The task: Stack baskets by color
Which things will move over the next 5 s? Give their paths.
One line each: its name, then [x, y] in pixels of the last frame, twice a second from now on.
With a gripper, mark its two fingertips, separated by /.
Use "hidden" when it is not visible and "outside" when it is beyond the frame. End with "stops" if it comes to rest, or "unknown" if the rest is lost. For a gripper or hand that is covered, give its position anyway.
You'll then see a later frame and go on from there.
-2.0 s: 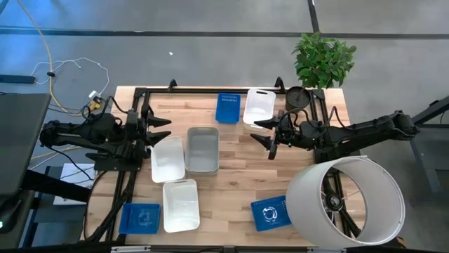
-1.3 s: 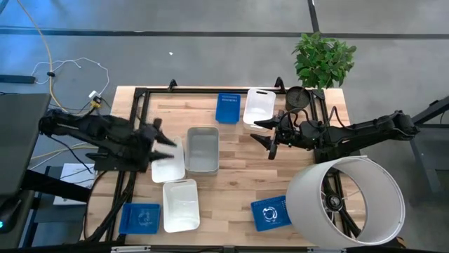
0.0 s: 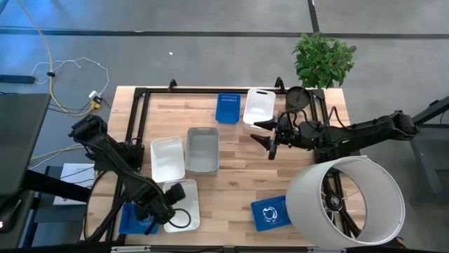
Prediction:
white plastic basket: [181, 205] [183, 204] [183, 200] [172, 175] [162, 155] [161, 154] [162, 157] [163, 160] [163, 162] stops
robot's left gripper: [171, 204]/[163, 209] [170, 207]/[167, 208] [164, 210]/[164, 210] [150, 174]/[150, 174] [147, 159]/[147, 159] [142, 157]/[142, 157] [147, 160]/[147, 160] [146, 164]/[146, 164] [146, 166]/[146, 166] stops

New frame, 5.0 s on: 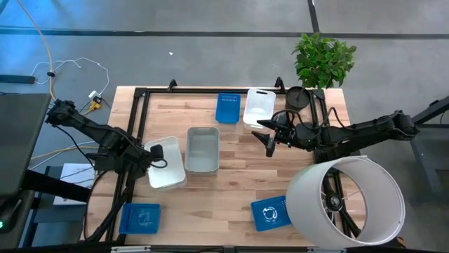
robot's left gripper: [149, 167]/[149, 167] [150, 167]/[149, 167] [156, 166]/[149, 169] [160, 158]/[153, 165] [177, 126]/[178, 138] [180, 120]/[182, 130] [179, 119]/[181, 129] stops
robot's right gripper: [252, 131]/[256, 122] [252, 132]/[257, 122] [252, 132]/[257, 123] [252, 132]/[257, 122] [252, 131]/[257, 122] [251, 136]/[255, 125] [251, 131]/[255, 121] [252, 134]/[257, 124] [257, 130]/[263, 120] [258, 132]/[263, 123] [261, 134]/[265, 125]

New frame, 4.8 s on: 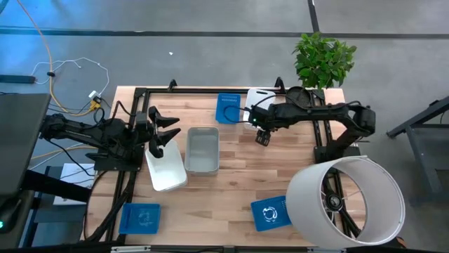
white plastic basket: [259, 108] [252, 112] [246, 116] [239, 119] [243, 118] [239, 119] [236, 123] [221, 134] [194, 145] [181, 144] [177, 142]
robot's left gripper: [180, 120]/[180, 129] [178, 118]/[179, 127] [178, 118]/[179, 127] [181, 125]/[181, 135] [183, 127]/[184, 137] [183, 126]/[183, 136] [181, 123]/[182, 133] [165, 106]/[164, 116] [160, 105]/[159, 115] [160, 106]/[159, 117] [161, 117]/[159, 129]
robot's right gripper: [261, 133]/[265, 123] [262, 133]/[263, 131] [254, 135]/[254, 135] [243, 147]/[243, 147] [243, 145]/[243, 145] [242, 146]/[242, 146] [242, 150]/[242, 150] [232, 165]/[232, 165] [203, 174]/[203, 174] [190, 172]/[190, 172] [190, 171]/[190, 171]

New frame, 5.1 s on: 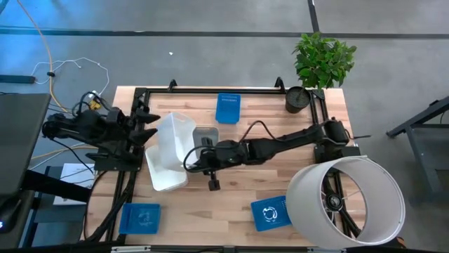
white plastic basket: [166, 165] [166, 165] [166, 165] [169, 166] [170, 167] [170, 165] [170, 164] [170, 164] [172, 164] [173, 161] [177, 152]
white plastic basket: [167, 166] [167, 166] [167, 166] [170, 167] [170, 168] [170, 166] [170, 166] [170, 166] [173, 165] [173, 162] [177, 154]
white plastic basket: [177, 142] [160, 155] [166, 158] [170, 159] [170, 159] [169, 159] [169, 159] [169, 159] [170, 159] [172, 156] [177, 145]
gray plastic basket: [202, 150] [202, 150] [204, 149] [206, 147] [206, 146] [208, 144] stops
robot's left gripper: [160, 117]/[157, 129] [148, 106]/[146, 117] [149, 105]/[148, 116] stops
robot's right gripper: [190, 170]/[190, 170] [175, 179]/[175, 179] [182, 181]/[182, 181] [189, 179]/[189, 179] [189, 178]/[189, 178] [190, 177]/[188, 174] [192, 178]/[188, 171] [199, 176]/[195, 169] [197, 172]/[196, 171] [197, 171]/[197, 170] [198, 162]/[198, 162]

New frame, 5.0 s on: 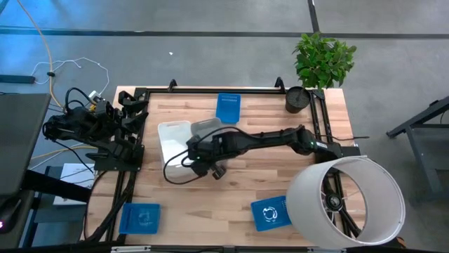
robot's left gripper: [149, 102]/[149, 112] [149, 102]/[149, 112] [148, 102]/[148, 112] [148, 101]/[148, 112] [148, 102]/[148, 112] [148, 102]/[149, 113] [149, 103]/[149, 114] [160, 110]/[161, 120] [173, 121]/[174, 130] [176, 133]/[176, 133] [180, 138]/[180, 138]
robot's right gripper: [198, 162]/[198, 162] [205, 160]/[205, 160] [204, 162]/[204, 162] [202, 165]/[198, 159] [219, 158]/[217, 151] [234, 156]/[233, 152] [244, 146]/[244, 143] [246, 132]/[246, 129] [245, 133]/[245, 130] [245, 134]/[245, 132] [245, 134]/[245, 134]

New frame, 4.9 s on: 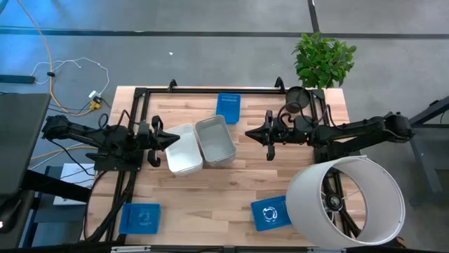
robot's right gripper: [245, 134]/[245, 133] [245, 135]/[245, 135] [245, 136]/[245, 136] [244, 135]/[244, 135] [234, 114]/[237, 112] [236, 112]/[244, 111] [235, 112]/[243, 110] [252, 154]/[255, 149] [271, 192]/[271, 192] [271, 206]/[271, 206] [269, 201]/[269, 201]

